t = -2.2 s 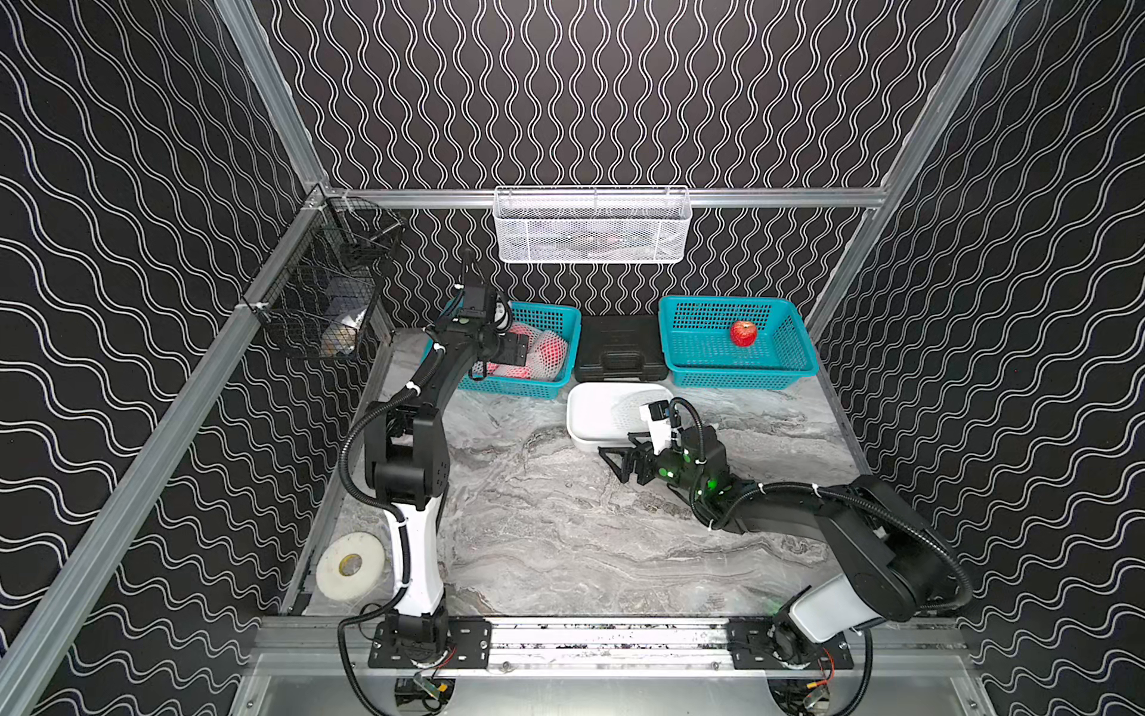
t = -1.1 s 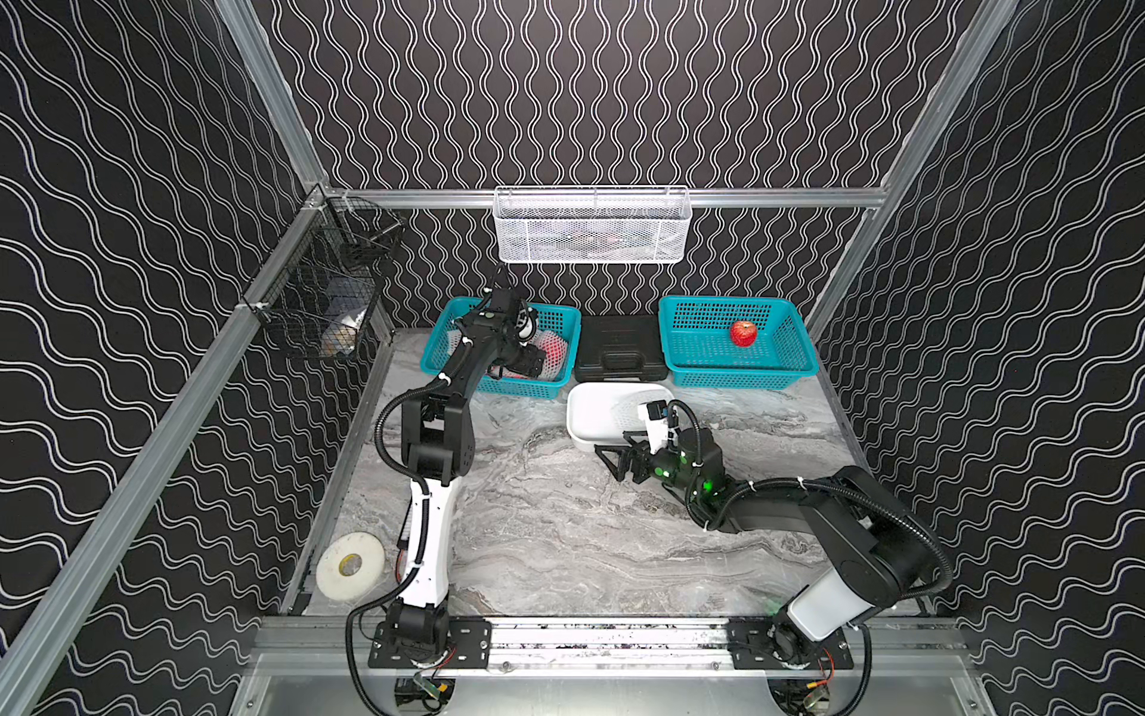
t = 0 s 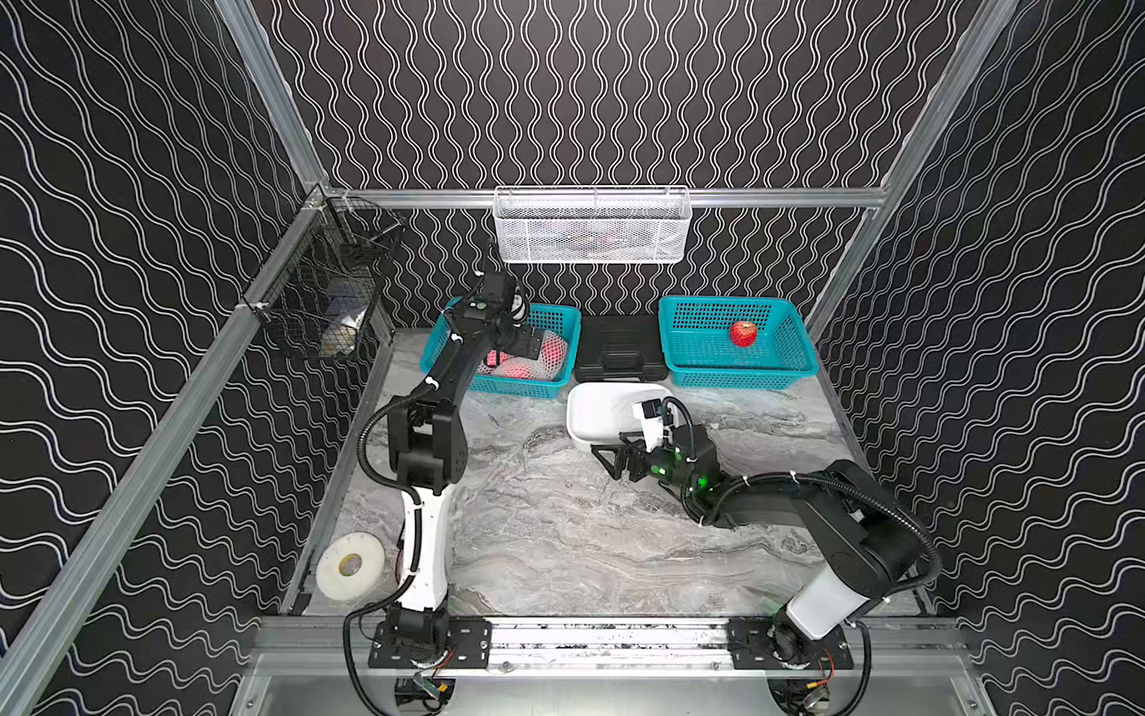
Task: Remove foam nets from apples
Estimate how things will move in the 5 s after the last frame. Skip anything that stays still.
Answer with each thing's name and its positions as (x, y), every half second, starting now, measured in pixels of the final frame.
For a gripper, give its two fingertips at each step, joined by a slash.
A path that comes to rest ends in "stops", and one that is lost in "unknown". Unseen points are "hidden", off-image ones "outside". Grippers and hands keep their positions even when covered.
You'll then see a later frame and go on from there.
red apple: (515, 365) hidden hidden hidden hidden hidden hidden hidden (603, 507) (604, 507) (608, 498)
white foam net: (517, 365) (518, 365) hidden hidden hidden (515, 366) hidden (596, 492) (603, 501) (608, 504) (611, 496)
robot's left gripper: (498, 340)/(537, 348) (496, 357)/(534, 362) (499, 366)/(537, 371) (500, 378)/(535, 383) (504, 374)/(531, 377) (500, 356)/(528, 359) (528, 397)/(559, 403) (563, 481)/(591, 497) (576, 505)/(601, 525) (578, 498)/(612, 528) (584, 477)/(619, 508)
robot's right gripper: (593, 449)/(619, 437) (593, 450)/(619, 438) (593, 450)/(619, 438) (593, 449)/(619, 437) (594, 448)/(621, 437) (596, 447)/(623, 436) (612, 440)/(641, 429) (634, 453)/(668, 444) (632, 459)/(668, 451) (632, 457)/(668, 449) (632, 444)/(667, 437)

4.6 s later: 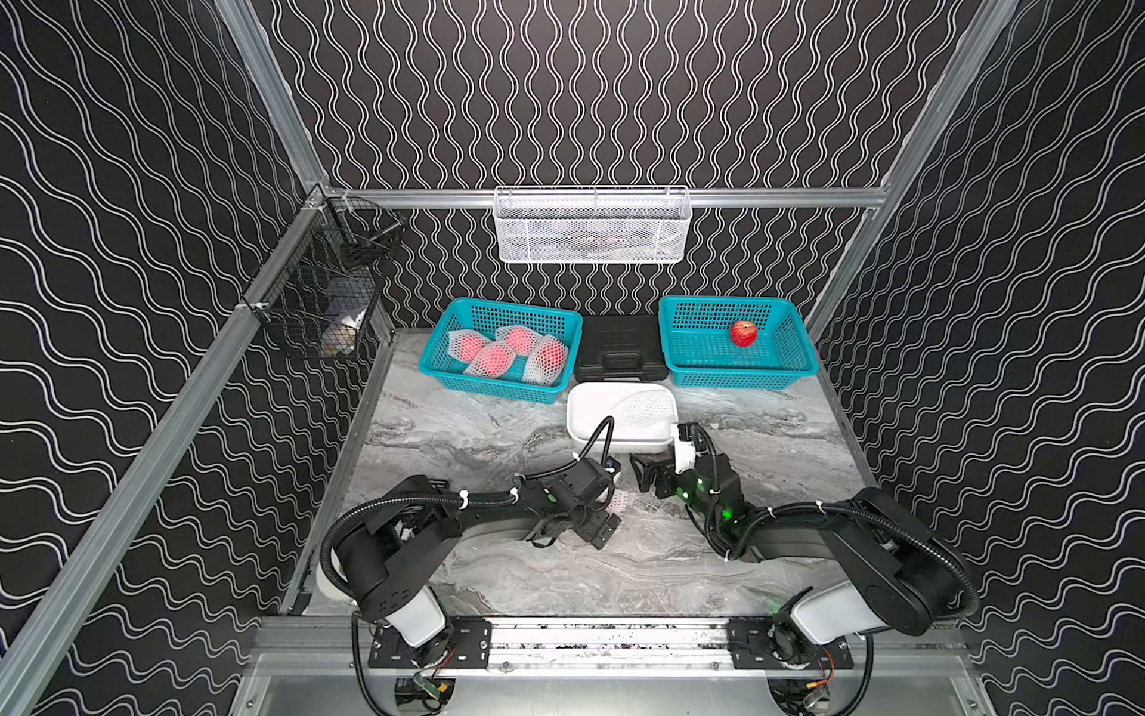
red apple: (605, 507) (608, 496) (604, 500) (601, 503) (596, 506) (591, 505) (592, 503) (603, 490) (598, 485) stops
white foam net: (608, 505) (612, 494) (609, 499) (606, 503) (602, 506) (598, 502) (599, 500) (606, 488) (601, 482) stops
robot's left gripper: (579, 496)/(612, 526) (582, 474)/(618, 505) (575, 476)/(611, 505) (575, 482)/(609, 510) (566, 468)/(602, 493) (548, 472)/(587, 490) (544, 469)/(583, 487) (539, 471)/(579, 488) stops
robot's right gripper: (632, 457)/(668, 449) (634, 439)/(669, 434) (634, 441)/(661, 441) (615, 472)/(636, 469) (612, 487)/(634, 482) (604, 498)/(620, 497) (604, 496)/(606, 496) (606, 477)/(607, 477) (599, 482)/(601, 482) (584, 476)/(605, 464) (605, 456)/(642, 448)

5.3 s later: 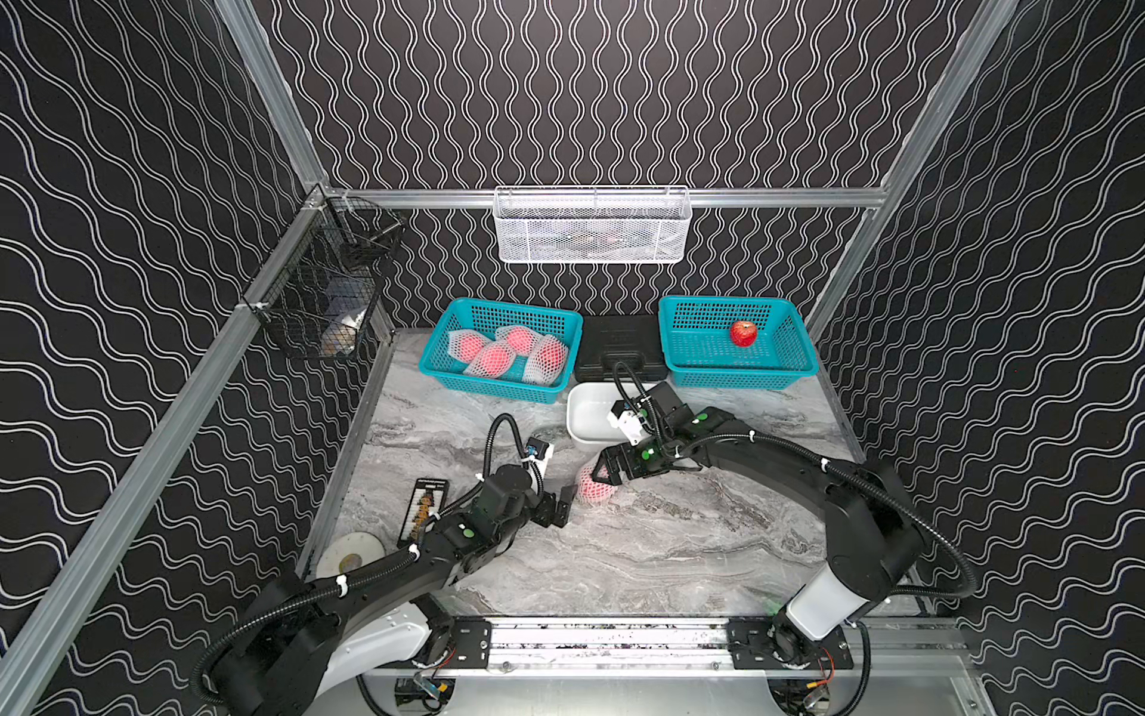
white foam net: (596, 482) (592, 476) (593, 476) (598, 472) (604, 441) (606, 406) (608, 408) (610, 410) (614, 413) stops
robot's right gripper: (593, 478)/(628, 470) (598, 475)/(606, 472) (601, 465)/(603, 464) (601, 460)/(602, 460) (608, 440)/(609, 440) (604, 398)/(605, 398) (611, 402)/(613, 403) (616, 402)/(641, 405) (632, 400)/(655, 400) (612, 397)/(614, 397) (628, 416)/(630, 416)

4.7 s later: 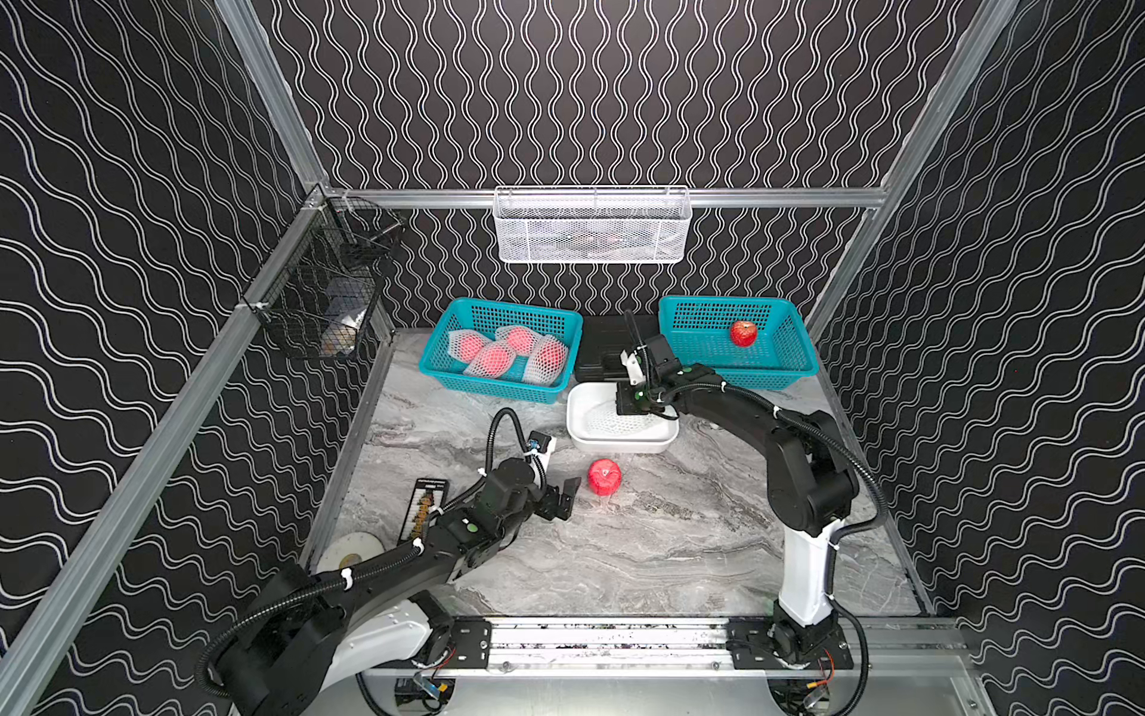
red apple: (605, 476) (605, 476) (605, 476) (605, 476) (604, 477) (601, 480) (673, 386) (759, 344) hidden (766, 340) (766, 344)
robot's left gripper: (539, 463)/(580, 481) (537, 466)/(578, 483) (536, 459)/(578, 475) (532, 493)/(573, 506) (531, 500)/(572, 514) (529, 495)/(570, 510) (560, 431)/(601, 450) (596, 433)/(632, 457) (602, 424)/(637, 450) (603, 423)/(638, 449) (594, 411)/(632, 434)
robot's right gripper: (618, 404)/(619, 404) (629, 418)/(630, 418) (617, 387)/(640, 387) (600, 469)/(633, 462) (585, 483)/(621, 473) (585, 480)/(609, 472) (632, 375)/(654, 379) (763, 331)/(786, 345) (776, 326)/(797, 338) (767, 314)/(794, 330) (770, 278)/(799, 296)

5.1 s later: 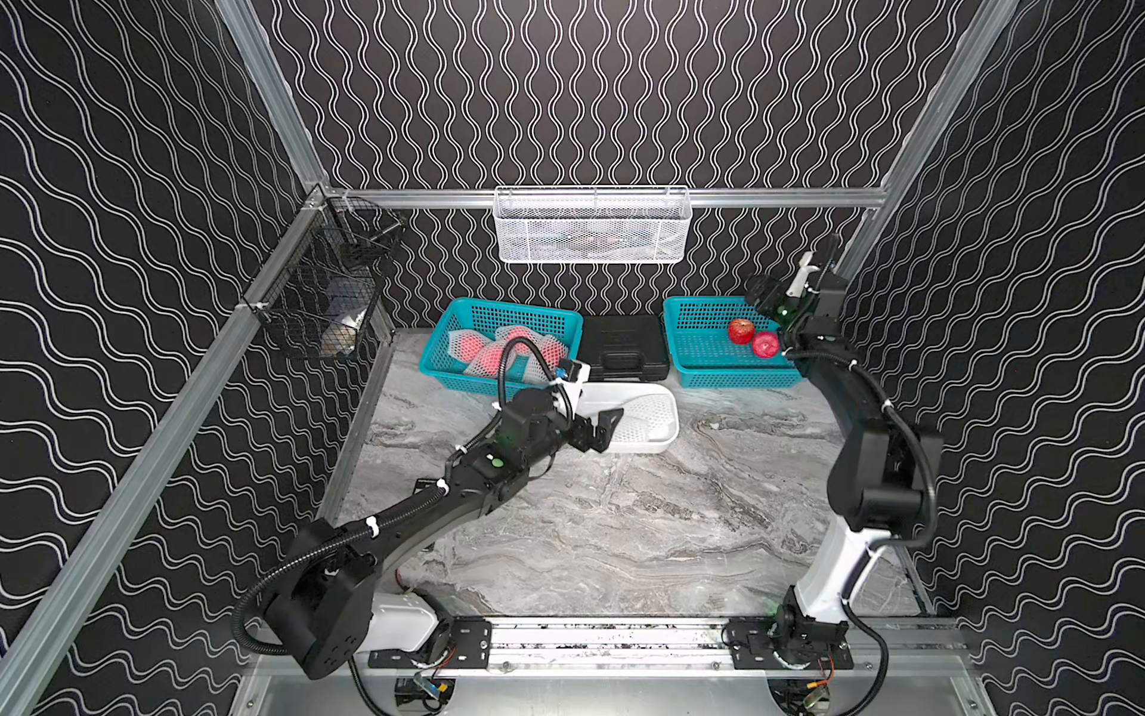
red apple: (551, 354) (551, 354) (551, 354) (551, 354) (551, 354) hidden hidden hidden hidden (563, 379) (614, 461)
white foam net: (546, 360) (546, 360) (546, 360) (546, 360) (546, 360) (546, 360) (544, 362) (542, 361) (537, 356) (557, 387) (609, 464)
robot's left gripper: (582, 392)/(622, 411) (520, 340)/(559, 343) (523, 338)/(558, 345) (528, 344)/(561, 350) (530, 343)/(562, 348) (532, 347)/(564, 353) (531, 351)/(563, 356) (532, 347)/(559, 351) (527, 338)/(555, 343) (530, 357)/(560, 362) (598, 452)/(627, 474)
robot's right gripper: (750, 279)/(781, 295) (655, 376)/(683, 380) (620, 433)/(643, 426) (619, 433)/(639, 424) (616, 434)/(635, 422) (616, 434)/(635, 422) (615, 433)/(635, 422) (616, 432)/(635, 422) (617, 431)/(637, 421) (623, 430)/(645, 420) (655, 423)/(686, 414)

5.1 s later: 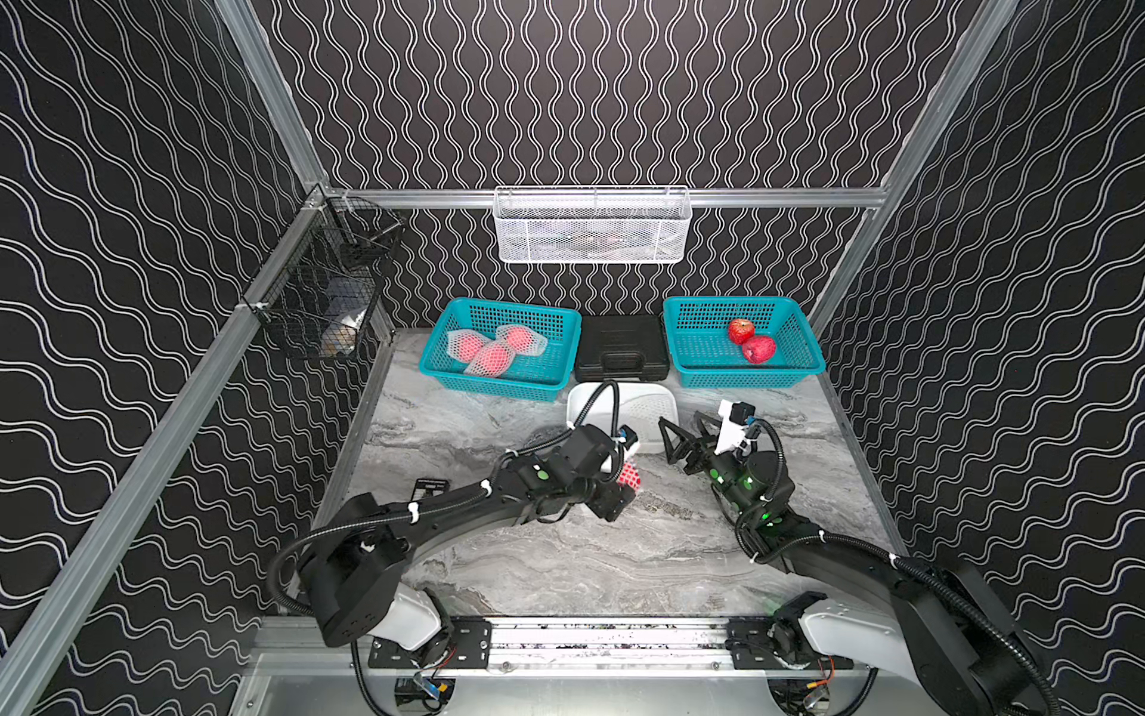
red apple: (624, 478) (628, 499) (625, 501) (615, 498) hidden hidden hidden hidden hidden (631, 506) (624, 494)
white foam net: (619, 480) (621, 499) (618, 501) (607, 498) hidden hidden hidden hidden hidden (619, 485) (614, 421)
robot's left gripper: (606, 472)/(633, 497) (610, 489)/(635, 521) (611, 467)/(641, 505) (513, 445)/(554, 447) (501, 479)/(539, 471) (504, 484)/(541, 476) (505, 484)/(542, 476) (507, 483)/(543, 474) (510, 479)/(546, 471) (537, 473)/(573, 472) (526, 449)/(564, 447)
robot's right gripper: (662, 421)/(695, 415) (668, 421)/(704, 420) (668, 420)/(705, 418) (563, 442)/(592, 405) (573, 530)/(578, 479) (586, 527)/(585, 478) (582, 512)/(581, 482) (582, 495)/(582, 489) (588, 487)/(589, 485) (600, 468)/(601, 466) (616, 371)/(617, 370)

